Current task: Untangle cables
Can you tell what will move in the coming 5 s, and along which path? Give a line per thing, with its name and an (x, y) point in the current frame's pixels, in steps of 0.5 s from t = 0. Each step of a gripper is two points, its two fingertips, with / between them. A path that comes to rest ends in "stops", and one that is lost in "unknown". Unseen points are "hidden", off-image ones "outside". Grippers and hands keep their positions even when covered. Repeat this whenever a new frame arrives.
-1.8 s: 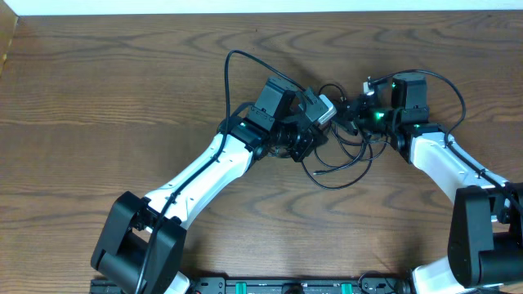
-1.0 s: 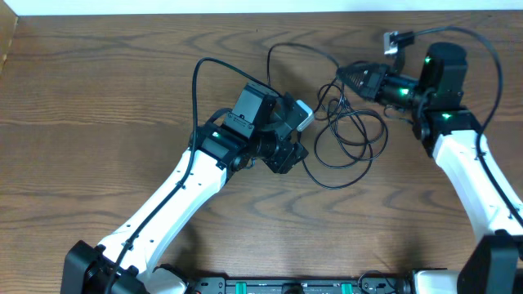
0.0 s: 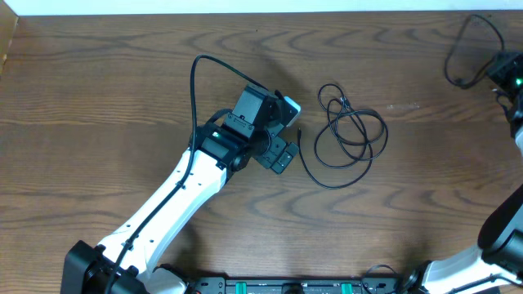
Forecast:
short black USB cable: (476, 54) (464, 64) (459, 69) (463, 79) (464, 85) (463, 86) (463, 86) (463, 87) (463, 88) (462, 86) (455, 73)
robot's right gripper: (504, 52)/(504, 52) (500, 78)/(500, 78) (477, 78)/(487, 90) (460, 110)/(475, 142) (444, 103)/(453, 133) (437, 107)/(442, 141) (448, 88)/(462, 118) (488, 121)/(506, 162) (503, 144)/(510, 179) (496, 154)/(496, 154) (515, 99)/(515, 99)

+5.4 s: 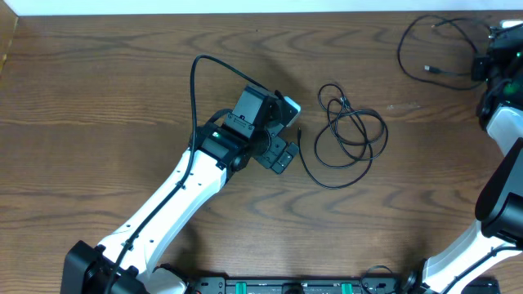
long coiled black cable: (346, 137) (346, 137) (346, 137) (346, 137) (346, 137) (368, 143) (369, 143) (369, 144) (413, 156) (424, 163) (427, 163)
robot's right gripper: (498, 40)/(498, 40) (483, 71)/(521, 75) (479, 58)/(486, 60) (368, 112)/(368, 112) (363, 143)/(363, 143) (419, 154)/(419, 154) (370, 130)/(373, 130) (358, 145)/(358, 145) (429, 149)/(429, 149) (429, 168)/(429, 168) (436, 138)/(436, 138)

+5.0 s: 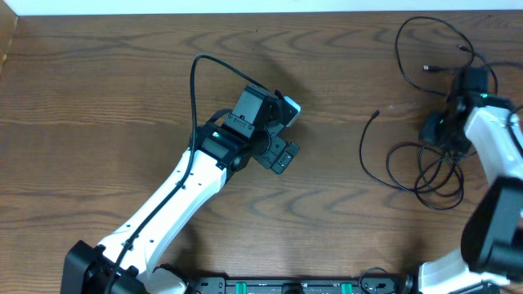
robot's right gripper: (436, 138)/(436, 138) (450, 108)/(457, 111) outside (445, 48)/(496, 52) (431, 134)/(486, 134) (453, 190)/outside (471, 243)/outside (471, 234)/outside (470, 232)/outside (442, 180)/(506, 182) (426, 162)/(474, 168)

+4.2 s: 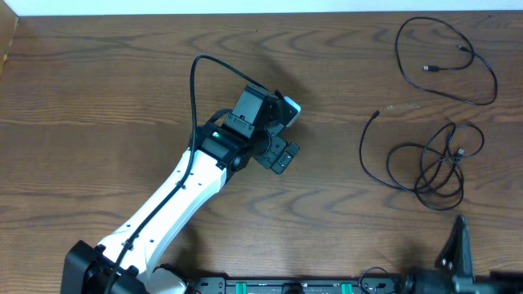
robot's right gripper: (463, 214)/outside (435, 173)/(492, 176) (422, 159)/(465, 165) (414, 158)/(452, 166) (411, 160)/(447, 169) (423, 158)/(460, 172) (423, 160)/(464, 172) (421, 161)/(466, 171) (404, 161)/(449, 166) (397, 162)/(441, 165) (396, 162)/(441, 164)

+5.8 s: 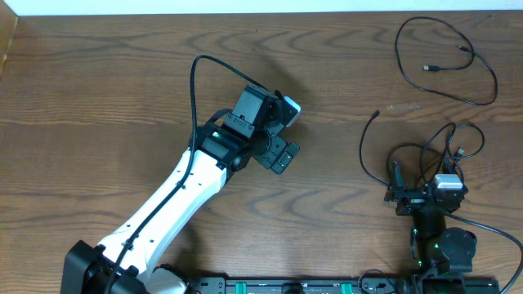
robot's left gripper: (262, 124)/(293, 151) (262, 124)/(293, 151) (262, 124)/(293, 151) (240, 113)/(271, 139) (185, 122)/(223, 142) (176, 170)/(218, 190) (174, 177)/(217, 194) (177, 163)/(219, 179) (150, 166)/(194, 166) stops

